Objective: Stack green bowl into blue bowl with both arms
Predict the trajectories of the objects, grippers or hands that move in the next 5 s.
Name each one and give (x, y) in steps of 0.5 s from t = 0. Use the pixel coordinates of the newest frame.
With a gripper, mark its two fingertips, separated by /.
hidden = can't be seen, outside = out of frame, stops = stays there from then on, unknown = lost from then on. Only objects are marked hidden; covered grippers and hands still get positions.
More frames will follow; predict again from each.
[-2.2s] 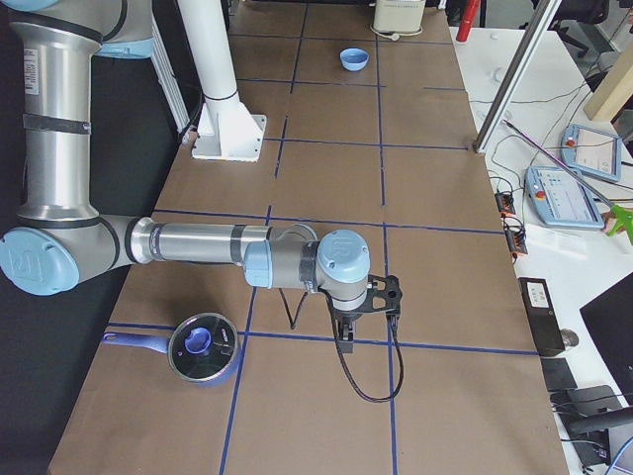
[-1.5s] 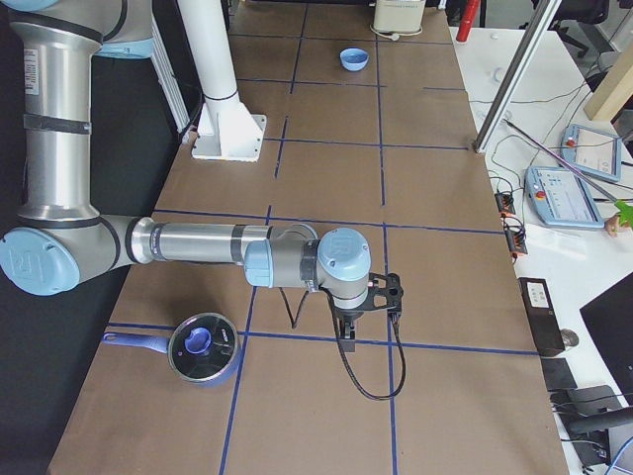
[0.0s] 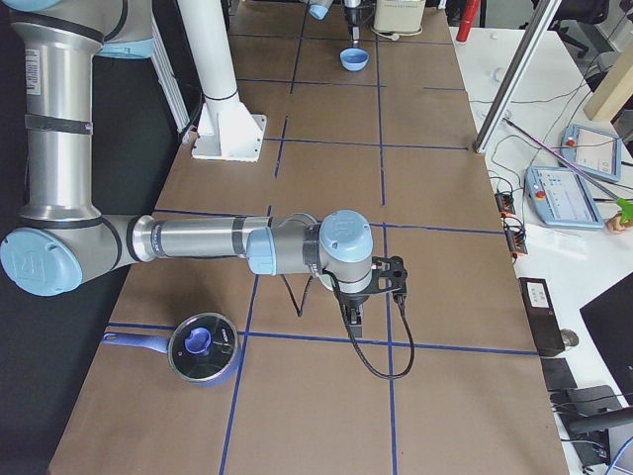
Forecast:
blue bowl: (354, 59) (353, 60) (353, 66) (353, 84) (352, 102) (349, 124) (347, 134) stops
left gripper: (355, 337)/(355, 330) (355, 336)/(355, 328) (354, 335)/(354, 327) (352, 333)/(352, 326) (351, 332)/(351, 324) (349, 329)/(349, 322) (350, 327)/(350, 319) (351, 316)/(351, 305) (347, 306)/(347, 291) (338, 311)/(338, 292) (336, 313)/(337, 294)
right gripper: (355, 47)/(355, 42) (352, 53)/(352, 48) (349, 63)/(349, 58) (348, 81)/(347, 76) (346, 98)/(345, 94) (343, 119)/(341, 115) (345, 127)/(343, 123) (354, 112)/(348, 104) (361, 84)/(349, 74) (355, 57)/(345, 48) (354, 56)/(344, 47)

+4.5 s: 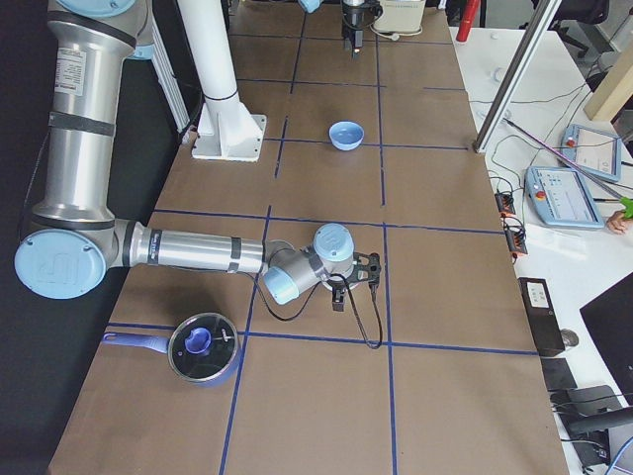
green bowl: (337, 275) (337, 275) (340, 263) (344, 249) (347, 212) (351, 161) (354, 116) (350, 117) (348, 127) stops
left gripper: (338, 311)/(338, 292) (336, 312)/(337, 294) (340, 300)/(341, 282) (345, 286)/(345, 269) (346, 245)/(347, 230) (346, 188)/(349, 177) (346, 137)/(351, 128) (342, 134)/(348, 127) (340, 137)/(349, 129) (351, 151)/(358, 144) (364, 167)/(367, 160)
right gripper: (355, 57)/(345, 48) (354, 56)/(344, 47) (354, 54)/(345, 46) (353, 53)/(346, 45) (353, 46)/(347, 39) (352, 36)/(348, 30) (351, 27)/(349, 22) (351, 28)/(350, 23) (352, 27)/(351, 22) (355, 24)/(354, 19) (358, 21)/(358, 17)

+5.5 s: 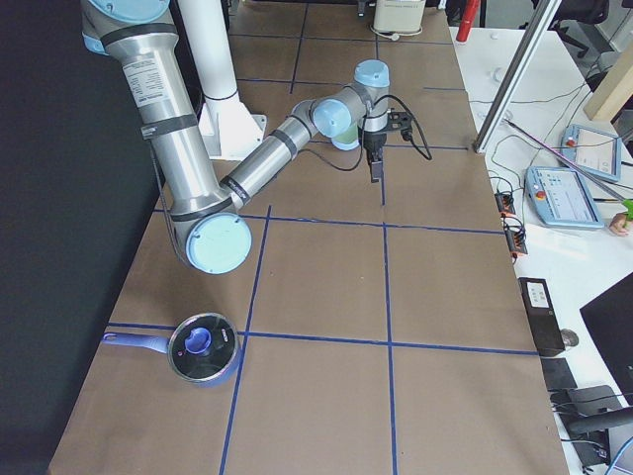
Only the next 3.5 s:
left gripper: (376, 182)/(377, 176) (378, 256)/(380, 250) (372, 301)/(374, 294) (360, 325)/(362, 318) (348, 349)/(349, 341) (346, 357)/(346, 349) (347, 361)/(347, 353) (347, 364)/(347, 356)

